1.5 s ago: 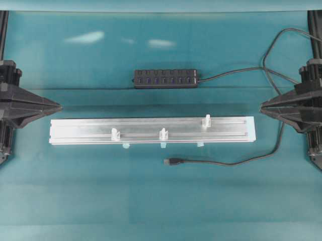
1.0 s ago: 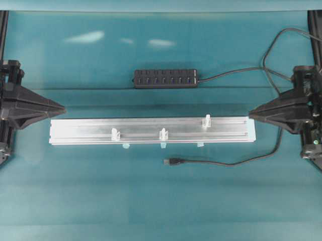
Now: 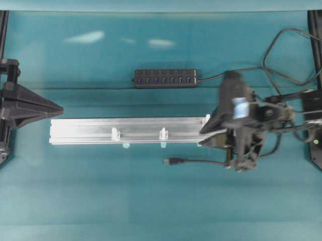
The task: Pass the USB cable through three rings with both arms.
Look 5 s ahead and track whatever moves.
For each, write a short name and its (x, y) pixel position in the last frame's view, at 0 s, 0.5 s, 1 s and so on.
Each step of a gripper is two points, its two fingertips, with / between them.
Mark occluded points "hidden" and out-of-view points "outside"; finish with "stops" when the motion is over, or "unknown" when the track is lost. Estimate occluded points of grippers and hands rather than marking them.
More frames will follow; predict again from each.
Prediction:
robot's right gripper: (201, 140)/(201, 135) (187, 153)/(187, 150) (189, 166)/(189, 147) (191, 167)/(191, 149) (185, 169)/(185, 152) (188, 170)/(187, 153) (188, 170)/(187, 153) (188, 167)/(188, 157) (188, 164)/(188, 162) stops

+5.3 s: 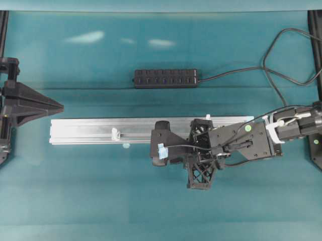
black USB cable: (268, 99) (271, 94) (273, 89) (276, 85) (281, 84) stops
robot's left gripper: (60, 106)/(60, 107) (60, 106)/(60, 107) (57, 104)/(57, 105) (57, 104)/(57, 105) (57, 103)/(57, 103) (57, 102)/(57, 103) (57, 102)/(57, 103) stops
robot's right gripper: (188, 161)/(188, 160) (190, 154)/(190, 153) (218, 122)/(218, 121) (227, 111)/(227, 109) (244, 107)/(245, 105) (248, 115)/(248, 114) (247, 116)/(247, 115) (244, 118)/(244, 117) (242, 118)/(242, 117) (238, 120)/(238, 119) (236, 121)/(236, 120)

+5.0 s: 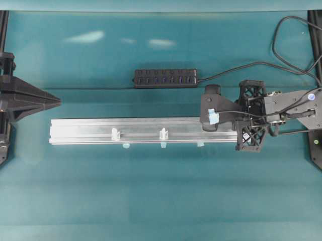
black USB cable: (282, 83) (280, 82) (279, 82) (276, 82) (273, 83) stops
robot's left gripper: (58, 100)/(58, 101) (58, 100)/(58, 101) (58, 100)/(58, 101) (58, 98)/(58, 98) (69, 99)/(69, 100) (88, 97)/(89, 98) (124, 101)/(124, 102) (155, 89)/(159, 121) (179, 97)/(183, 126) (183, 103)/(188, 130) (195, 111)/(199, 138)
robot's right gripper: (236, 121)/(236, 120) (231, 120)/(231, 119) (227, 120)/(227, 119) (219, 121)/(219, 120) (212, 123)/(212, 122) (212, 123)/(212, 122) (211, 124)/(211, 123) (210, 124)/(210, 123) (214, 126)/(214, 125) (212, 125)/(212, 124) (210, 125)/(210, 124)

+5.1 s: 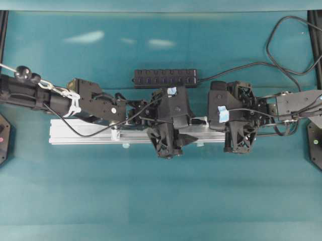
black USB cable: (272, 83) (272, 83) (272, 83) (271, 83) (270, 83) (268, 83) (266, 83) stops
robot's left gripper: (196, 114)/(199, 141) (197, 115)/(200, 140) (199, 123)/(200, 130) (199, 122)/(200, 130) (193, 121)/(194, 128) (189, 118)/(190, 125) (188, 117)/(188, 124) (187, 117)/(188, 125) (184, 118)/(185, 126) (185, 118)/(186, 125) (170, 106)/(172, 133)
robot's right gripper: (210, 125)/(210, 124) (210, 125)/(210, 124) (210, 125)/(210, 124) (210, 125)/(210, 124) (214, 138)/(217, 111) (197, 133)/(200, 105) (194, 134)/(197, 108) (192, 125)/(192, 120) (190, 123)/(190, 122) (190, 123)/(190, 122) (186, 122)/(186, 121)

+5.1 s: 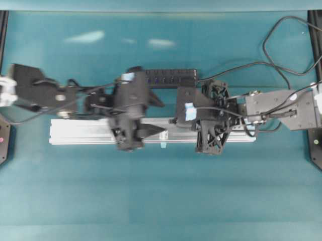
black USB cable: (263, 83) (262, 83) (260, 82) (259, 82) (257, 82) (255, 82) stops
robot's left gripper: (163, 104)/(165, 132) (139, 102)/(141, 130) (136, 103)/(138, 131) (133, 102)/(135, 130) (135, 108)/(137, 135) (139, 117)/(139, 143) (152, 120)/(153, 145) (155, 121)/(156, 144) (156, 124)/(157, 141) (157, 127)/(157, 139) (158, 129)/(158, 137)
robot's right gripper: (186, 123)/(186, 122) (189, 129)/(189, 128) (183, 132)/(183, 132) (173, 135)/(173, 135) (170, 135)/(171, 134) (166, 134)/(166, 133) stops

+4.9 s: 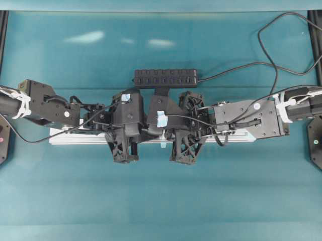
black USB cable: (254, 82) (252, 82) (247, 83) (242, 83) stops
robot's left gripper: (158, 129)/(158, 137) (154, 130)/(154, 137) (144, 129)/(144, 136) (136, 125)/(136, 133) (135, 122)/(135, 130) (135, 123)/(135, 130) (133, 122)/(133, 130) (132, 123)/(133, 131) (129, 116)/(130, 134) (111, 109)/(112, 136) (82, 107)/(83, 134)
robot's right gripper: (165, 134)/(165, 133) (167, 142)/(170, 126) (163, 149)/(169, 118) (147, 147)/(152, 115) (139, 139)/(145, 109) (140, 140)/(145, 112) (142, 128)/(142, 127) (141, 129)/(141, 128) (143, 129)/(143, 128) (144, 130)/(144, 129) (141, 132)/(142, 131)

